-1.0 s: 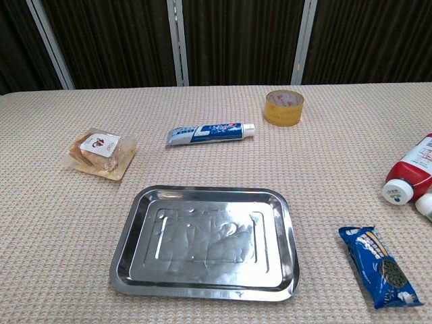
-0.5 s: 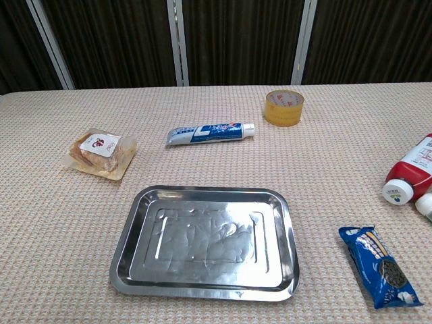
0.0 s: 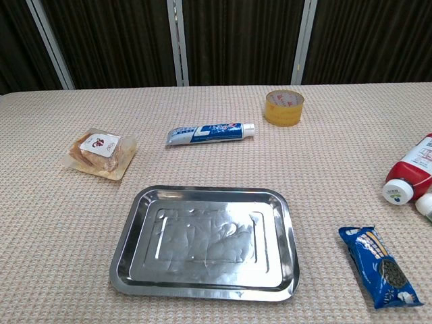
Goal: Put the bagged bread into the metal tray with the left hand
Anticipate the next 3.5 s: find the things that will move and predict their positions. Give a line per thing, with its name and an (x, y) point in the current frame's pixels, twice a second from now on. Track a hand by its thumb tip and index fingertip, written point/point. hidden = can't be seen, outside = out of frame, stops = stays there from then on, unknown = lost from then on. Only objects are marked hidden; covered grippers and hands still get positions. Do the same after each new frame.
bagged bread: (101, 154) (101, 154) (101, 154) (102, 153) (105, 119) (165, 157) (200, 233) (200, 233)
left robot hand: outside (5, 174)/(43, 111) (66, 167)/(94, 119) (108, 163)/(121, 131) (111, 126)/(115, 94) (167, 167)/(183, 126) (188, 211)/(229, 126) (61, 151)/(90, 82)

